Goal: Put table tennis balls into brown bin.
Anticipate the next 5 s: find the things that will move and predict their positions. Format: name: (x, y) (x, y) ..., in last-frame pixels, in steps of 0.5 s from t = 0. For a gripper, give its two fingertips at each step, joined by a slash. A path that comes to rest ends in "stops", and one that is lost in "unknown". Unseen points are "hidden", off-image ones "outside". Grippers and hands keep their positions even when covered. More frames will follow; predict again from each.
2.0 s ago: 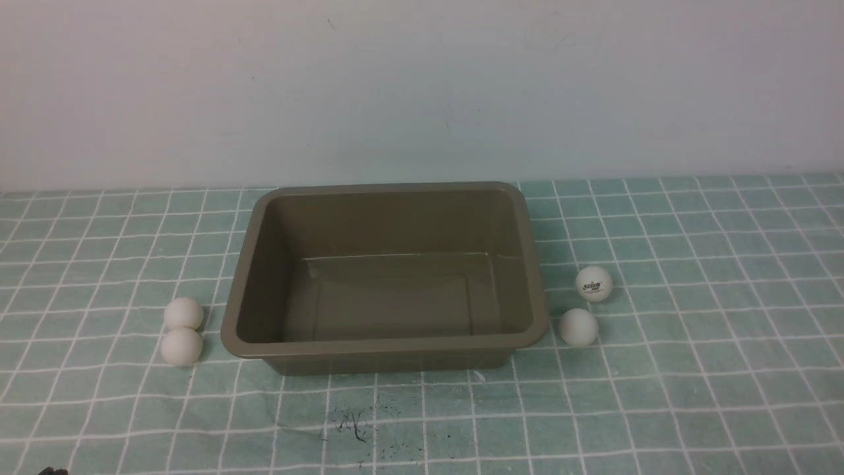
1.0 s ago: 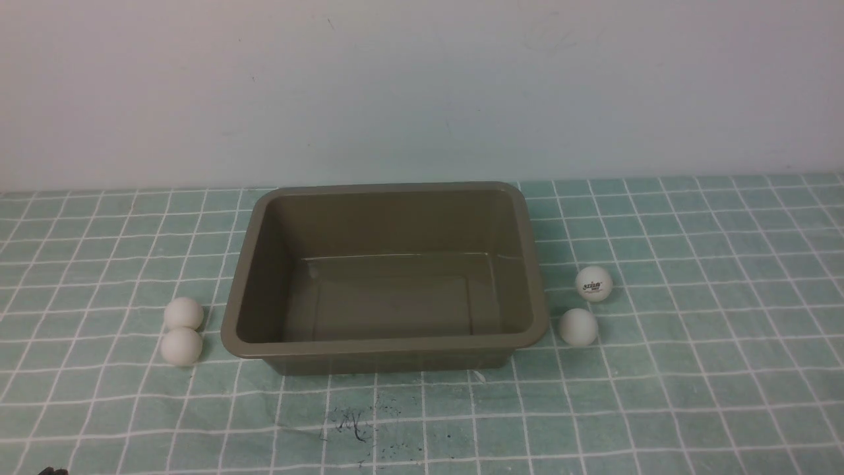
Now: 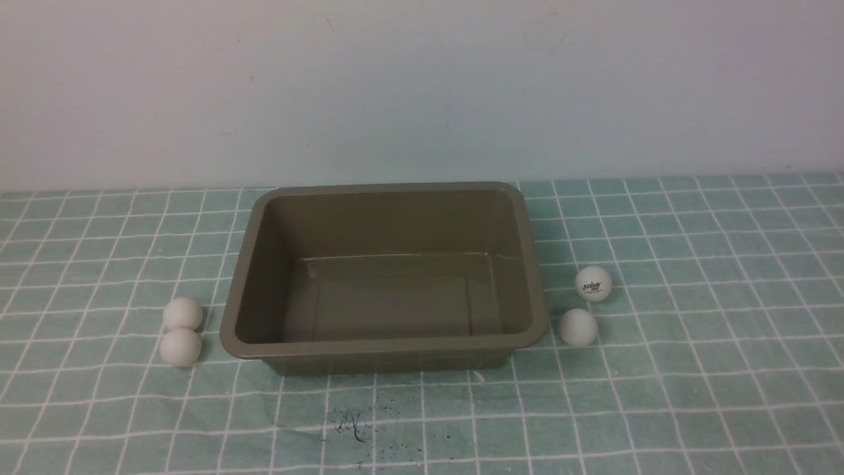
white table tennis ball: (181, 347) (181, 347) (181, 347) (181, 347) (221, 326) (261, 305) (301, 284) (336, 283) (371, 282) (407, 277) (435, 269)
white table tennis ball: (183, 315) (183, 315) (183, 315) (183, 315) (183, 315) (183, 315) (183, 315) (183, 315) (183, 315) (183, 315) (169, 274)
white table tennis ball: (578, 327) (578, 327) (578, 327) (578, 327) (578, 327) (578, 327) (578, 327) (538, 299) (497, 270) (483, 290) (477, 273)
robot's left gripper: outside (137, 291)/(137, 291) (165, 320)/(165, 320) (154, 327)/(182, 325) (167, 343)/(204, 340) (138, 279)/(177, 274) (290, 272)/(323, 274) (230, 193)/(252, 194) (130, 266)/(132, 265) (154, 306)/(207, 300) (163, 278)/(196, 275)
robot's right gripper: outside outside outside (819, 354)/(830, 354) (812, 332)/(829, 332) (757, 270)/(773, 269) (577, 300)/(616, 291) (568, 325)/(598, 319) (515, 190)/(549, 184) (447, 215)/(495, 201) (668, 165)/(676, 163)

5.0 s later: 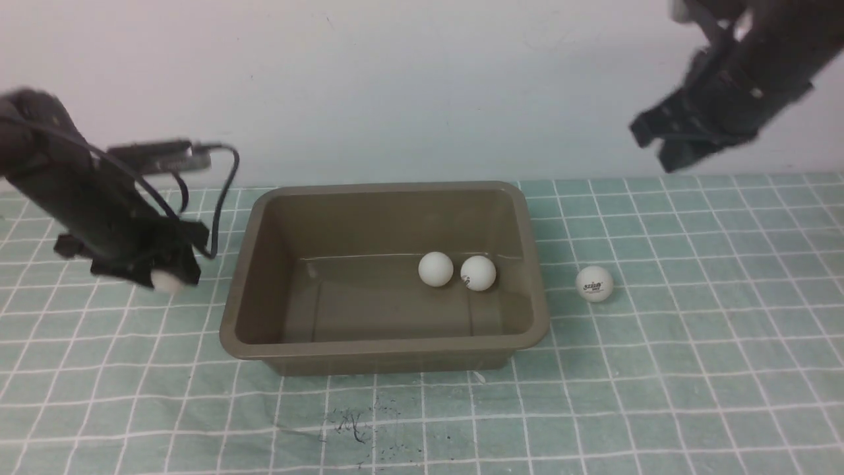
white table tennis ball: (435, 269) (435, 273) (411, 277) (392, 278) (384, 273) (375, 264) (364, 262) (359, 259) (361, 260) (366, 262) (372, 263)
white table tennis ball: (169, 274) (318, 245) (362, 290) (400, 312) (397, 326) (342, 345) (354, 344) (368, 341) (362, 340) (347, 340) (335, 340)
white table tennis ball: (477, 273) (479, 284) (478, 296) (477, 295) (480, 285) (483, 280) (480, 285) (476, 293) stops
white table tennis ball: (593, 284) (593, 284) (607, 249) (551, 222) (452, 288) (435, 330) (435, 338) (437, 339) (436, 338) (433, 338) (429, 338)
robot's left gripper: (163, 278)/(196, 275) (310, 247)/(340, 250) (280, 210)/(312, 215) (121, 134)/(121, 134) (93, 242)/(93, 242) (52, 223)/(52, 223) (49, 207)/(49, 207) outside outside outside outside
robot's right gripper: (668, 165)/(676, 163) (611, 253)/(638, 252) (581, 286)/(613, 286) (531, 160)/(565, 159) (475, 181)/(527, 172) outside outside outside stops

